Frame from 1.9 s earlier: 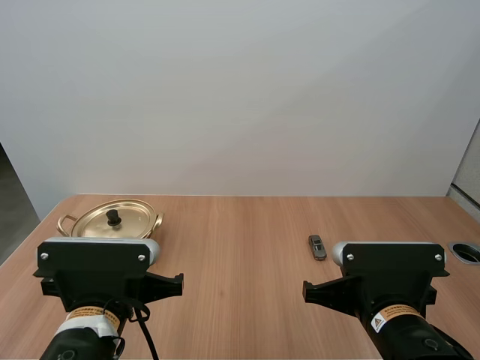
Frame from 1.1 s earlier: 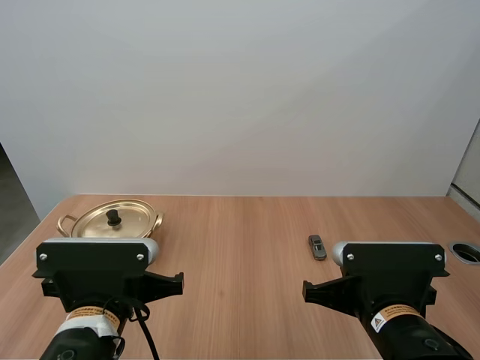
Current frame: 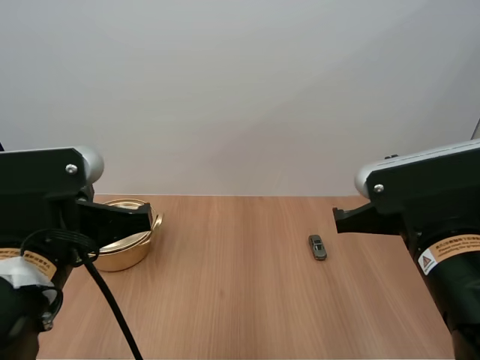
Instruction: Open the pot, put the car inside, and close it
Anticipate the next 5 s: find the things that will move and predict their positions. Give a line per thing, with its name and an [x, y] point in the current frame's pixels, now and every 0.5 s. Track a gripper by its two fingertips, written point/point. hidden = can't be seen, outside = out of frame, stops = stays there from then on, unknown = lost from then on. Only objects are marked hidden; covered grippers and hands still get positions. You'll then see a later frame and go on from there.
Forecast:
gold pot lid with black knob: [113, 226] [113, 226] [113, 226] [113, 226] [113, 226] [113, 226] [119, 223] [113, 146] [106, 105] [99, 87] [93, 76]
robot's left gripper: [84, 187]/[84, 187] [47, 158]/[47, 158] [46, 156]/[70, 163] [73, 196]/[105, 209] [97, 202]/[126, 211] [101, 208]/[124, 216] [108, 213]/[121, 217] [103, 136]/[120, 139] [82, 76]/[102, 80] [76, 64]/[98, 69] [77, 64]/[98, 69]
robot's right gripper: [392, 163]/[392, 163] [360, 214]/[360, 214] [356, 214]/[356, 214] [356, 214]/[356, 214] [357, 215]/[357, 215] [357, 216]/[357, 216] [355, 217]/[355, 217] [325, 198]/[353, 188] [305, 213]/[333, 207] [303, 231]/[328, 225] [309, 239]/[332, 234]

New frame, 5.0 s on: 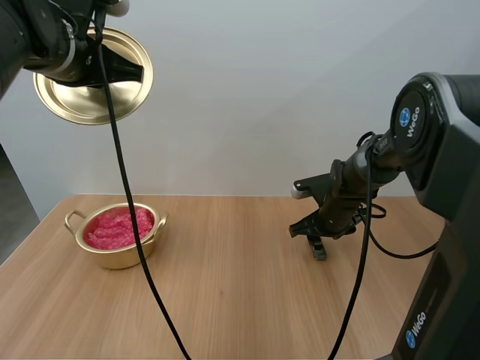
gold pot lid with black knob: [93, 76] [92, 73] [85, 65] [70, 51] [54, 36] [56, 69] [87, 162] [112, 212] [116, 221] [117, 223] [119, 224]
dark grey toy car: [317, 247] [295, 218] [262, 204] [213, 214] [164, 225] [134, 232] [133, 232] [133, 232] hidden hidden hidden
robot's left gripper: [77, 64]/[98, 69] [76, 63]/[97, 68] [74, 55]/[96, 58] [19, 13]/[47, 15] [3, 3]/[33, 4] [16, 23]/[43, 24] [76, 173]/[93, 175] [100, 203]/[115, 204] [105, 214]/[118, 215] [105, 213]/[134, 214] [111, 151]/[147, 158]
robot's right gripper: [309, 239]/[332, 234] [307, 236]/[320, 232] [235, 187]/[248, 180] [136, 189]/[148, 178] [123, 214]/[134, 203] [149, 188]/[150, 187] [247, 163]/[247, 163] [266, 134]/[267, 134] [269, 135]/[269, 135] [270, 135]/[271, 135] [326, 124]/[326, 124]

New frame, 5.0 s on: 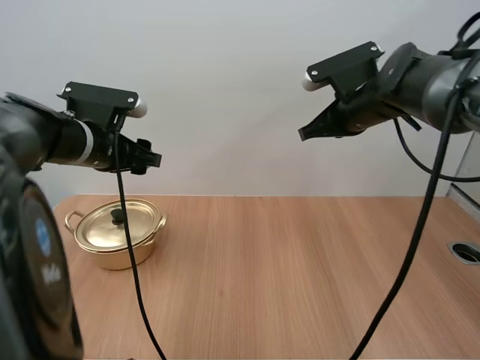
robot's left gripper: [111, 151]/[147, 158] [131, 152]/[169, 163] [152, 128]/[206, 145] [138, 209]/[185, 220] [93, 217]/[144, 220] [113, 219]/[162, 221] stops
robot's right gripper: [326, 124]/[326, 124] [339, 121]/[339, 121] [357, 137]/[357, 137] [343, 155]/[343, 155] [336, 204]/[336, 204] [336, 248]/[336, 248] [339, 236]/[339, 236] [374, 220]/[374, 220] [376, 217]/[376, 217] [342, 238]/[342, 238] [345, 240]/[345, 240]

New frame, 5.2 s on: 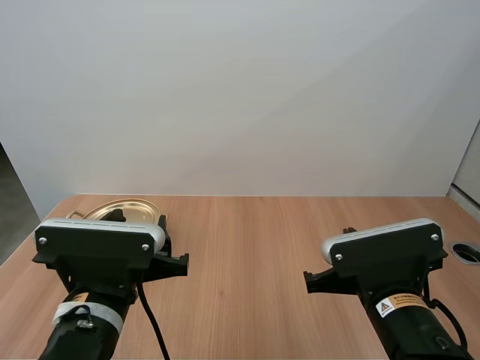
robot's left gripper: [112, 219]/[161, 221] [112, 219]/[161, 221] [112, 219]/[161, 221] [112, 219]/[161, 221] [115, 219]/[156, 220] [135, 219]/[135, 219] [135, 219]/[135, 219] [153, 226]/[153, 227] [152, 240]/[152, 240] [145, 263]/[146, 263] [143, 258]/[143, 258]
robot's right gripper: [349, 234]/[349, 234] [351, 240]/[351, 240] [353, 263]/[353, 263] stops

